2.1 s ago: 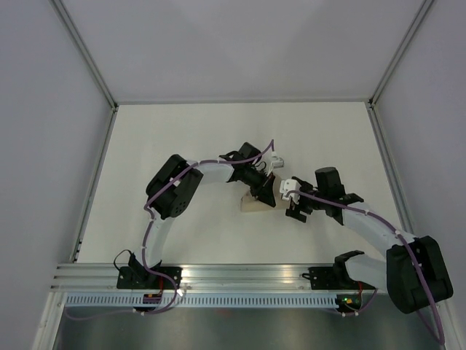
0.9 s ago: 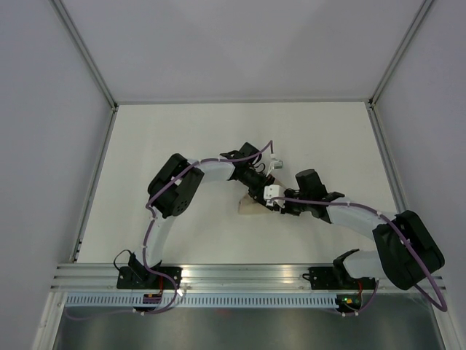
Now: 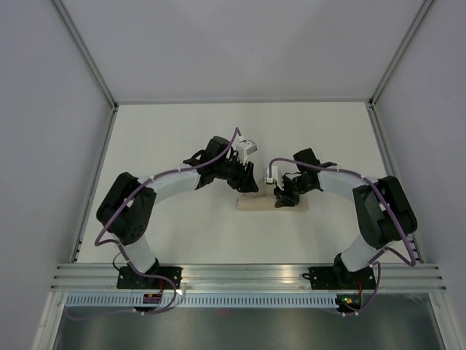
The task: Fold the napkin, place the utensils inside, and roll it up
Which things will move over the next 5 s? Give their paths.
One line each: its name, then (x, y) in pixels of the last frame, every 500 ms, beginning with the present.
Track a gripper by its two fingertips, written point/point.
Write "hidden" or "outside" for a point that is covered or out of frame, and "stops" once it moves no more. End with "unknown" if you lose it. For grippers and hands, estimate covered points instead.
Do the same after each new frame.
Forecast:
robot's left gripper: (252, 185)/(258, 190) (259, 177)/(266, 186) (263, 193)/(267, 205) (268, 195)/(271, 208) (271, 201)/(271, 204) (272, 201)/(273, 203) (271, 200)/(272, 202) (271, 203)/(272, 205) (271, 212)/(271, 213) (270, 212)/(270, 213) (267, 207)/(269, 210)
robot's right gripper: (276, 205)/(276, 202) (276, 204)/(276, 201) (276, 203)/(276, 201) (276, 203)/(276, 201) (276, 204)/(276, 201) (278, 207)/(280, 195) (289, 194)/(295, 178) (285, 214)/(290, 194) (277, 216)/(280, 196) (278, 216)/(279, 204) (278, 213)/(278, 207)

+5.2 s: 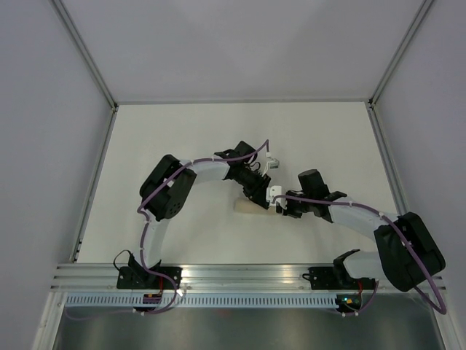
robot's left gripper: (265, 204)/(268, 207) (252, 185)/(256, 189) (251, 180)/(257, 189) (265, 198)/(268, 211) (270, 198)/(271, 207) (271, 201)/(271, 204) (272, 200)/(272, 204) (269, 198)/(269, 201) (271, 201)/(272, 203) (271, 205)/(272, 206) (270, 204)/(272, 207)
robot's right gripper: (278, 212)/(278, 206) (278, 209)/(278, 204) (278, 206)/(278, 203) (278, 205)/(278, 203) (278, 205)/(278, 203) (278, 208)/(278, 201) (284, 195)/(289, 182) (295, 193)/(303, 177) (283, 214)/(287, 193) (278, 215)/(280, 196) (278, 207)/(279, 201)

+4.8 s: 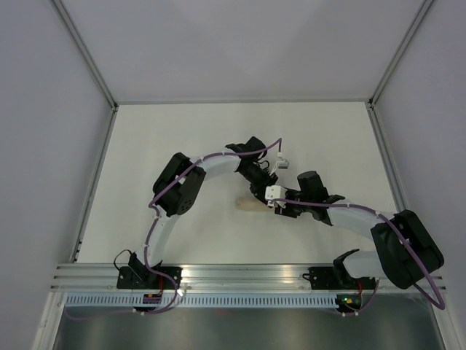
beige napkin: (267, 206) (266, 206) (267, 204) (268, 203) (269, 202) (269, 202) (269, 201) (272, 198) (281, 192) (286, 185) (289, 180)
robot's left gripper: (271, 205)/(272, 207) (264, 196)/(267, 201) (246, 167)/(252, 173) (254, 175)/(260, 184) (264, 191)/(269, 206) (265, 194)/(267, 208) (264, 197)/(265, 202) (266, 196)/(267, 200) (276, 191)/(280, 194) (283, 188)/(287, 189) (287, 185)/(295, 184)
robot's right gripper: (278, 209)/(279, 199) (277, 207)/(277, 201) (277, 205)/(276, 200) (276, 204)/(276, 200) (276, 203)/(276, 200) (276, 203)/(276, 200) (276, 208)/(276, 199) (284, 180)/(291, 171) (305, 174)/(316, 167) (302, 184)/(312, 179) (291, 174)/(301, 170)

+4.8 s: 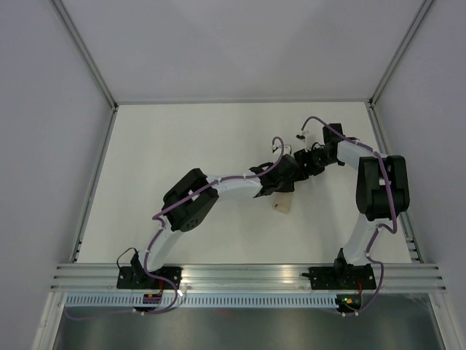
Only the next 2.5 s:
robot's left gripper: (286, 186)/(293, 187) (286, 184)/(296, 183) (285, 185)/(296, 184) (280, 187)/(293, 187) (277, 187)/(291, 188) (271, 184)/(286, 186)

